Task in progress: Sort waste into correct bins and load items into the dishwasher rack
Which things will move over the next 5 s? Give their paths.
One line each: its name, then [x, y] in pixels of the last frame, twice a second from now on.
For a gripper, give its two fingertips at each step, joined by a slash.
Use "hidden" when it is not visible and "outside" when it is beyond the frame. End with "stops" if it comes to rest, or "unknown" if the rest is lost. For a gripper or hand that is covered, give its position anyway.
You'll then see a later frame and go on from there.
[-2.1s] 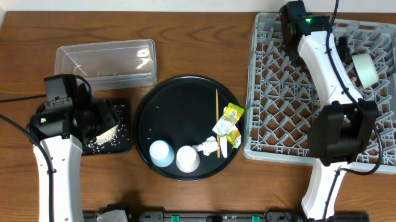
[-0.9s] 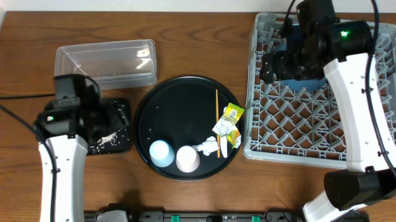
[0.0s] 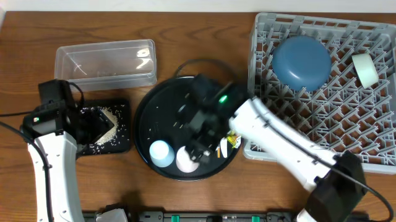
pink cup: [187, 159] hidden hidden hidden hidden hidden [193, 145] [242, 116] [347, 99] [382, 115] [379, 113]
robot's right gripper: [192, 161]/[207, 135] [174, 176]/[186, 147] [178, 167]/[192, 139] [179, 170]/[194, 142] [179, 170]/[194, 142] [178, 171]/[191, 146] [186, 162]/[194, 149] [246, 89]/[262, 83] [363, 80]/[381, 86] [386, 103]/outside [384, 99]/outside

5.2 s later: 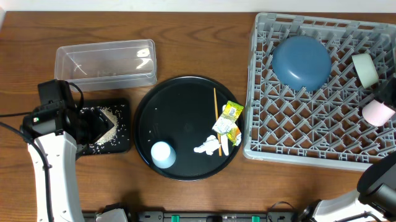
pink cup: [378, 112] [377, 110] [376, 110] hidden hidden [369, 114] stops
robot's right gripper: [383, 97]/outside [382, 96]/outside [383, 95]/outside [372, 95]/[391, 108] [307, 76]/[330, 79] [206, 119]/[224, 105] [163, 154]/[178, 129] [157, 159]/[170, 133] [156, 165]/[169, 139] [155, 162]/[166, 140] [157, 157]/[164, 143]

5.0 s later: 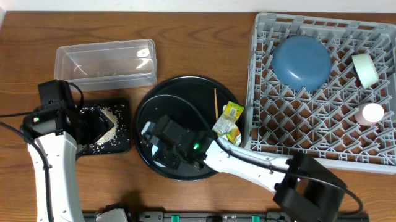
light blue cup: [163, 154] [218, 88] [327, 81] [338, 96] [336, 102] [336, 103] [335, 104] [335, 104] [335, 103] [336, 102] [342, 92]
robot's right gripper: [158, 156]/[166, 142] [224, 83]/[240, 74] [328, 71]/[347, 73] [336, 82]/[354, 86] [333, 87]/[353, 91] [332, 93]/[350, 97] [327, 97]/[357, 103] [328, 94]/[359, 101] [330, 92]/[358, 100] [333, 94]/[348, 100] [346, 81]/[363, 87]

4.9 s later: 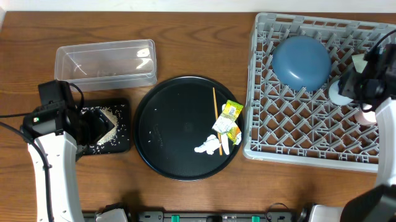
crumpled white tissue: [208, 146] [208, 146] [208, 146] [208, 146] [208, 146] [208, 146] [208, 146] [197, 149] hidden [129, 72] [129, 72]
robot's left gripper: [85, 148]/[107, 127] [85, 148]/[107, 127] [85, 148]/[107, 127] [85, 148]/[107, 127] [97, 138]/[120, 120] [161, 130]/[187, 127] [196, 142]/[219, 144] [199, 147]/[200, 147] [142, 66]/[143, 66] [127, 68]/[144, 61] [185, 106]/[205, 103]
robot's right gripper: [344, 83]/[361, 88] [345, 81]/[362, 86] [331, 84]/[357, 93] [326, 70]/[361, 77] [282, 94]/[313, 96] [286, 97]/[318, 103] stops

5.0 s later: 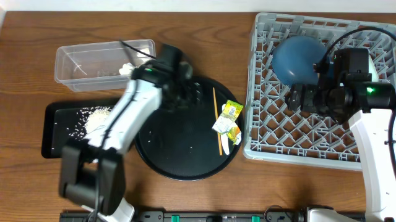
yellow snack wrapper: [229, 122] [230, 119] [223, 112] [158, 63] [128, 49] [134, 59] stops
wooden chopstick: [217, 121] [218, 122] [217, 123] [214, 123] [214, 123] [214, 123] [214, 123] [214, 123] [213, 123] [211, 123] [209, 123]
robot's left gripper: [185, 106]/[205, 103] [215, 130]/[231, 131] [215, 127]/[216, 127] [154, 70]/[155, 70] [103, 68]/[119, 59] [113, 123]/[132, 112] [111, 131]/[131, 120] stops
robot's right gripper: [287, 99]/[320, 105] [287, 100]/[320, 106] [287, 100]/[320, 106] [287, 101]/[319, 106] [286, 101]/[319, 107] [252, 95]/[261, 94] [229, 128]/[230, 128] [252, 136]/[253, 136] [215, 120]/[231, 117] [205, 128]/[218, 126] [211, 130]/[211, 130]

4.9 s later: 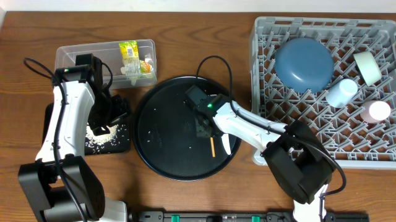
wooden chopstick: [210, 123] [215, 118] [260, 101] [268, 110] [266, 116] [265, 120] stops
white plastic knife: [226, 129] [226, 129] [226, 129] [226, 129] [226, 129] [226, 129] [223, 130] [220, 131] [232, 128] [248, 123] [264, 118]
robot's right gripper: [210, 131]/[212, 130] [217, 130]/[217, 130] [268, 97]/[268, 97] [268, 116]/[268, 116] [251, 99]/[267, 99] [216, 119]/[230, 117] [218, 130]/[228, 129] [222, 130]/[223, 130] [225, 129]/[225, 129] [252, 110]/[253, 110] [271, 111]/[272, 111]

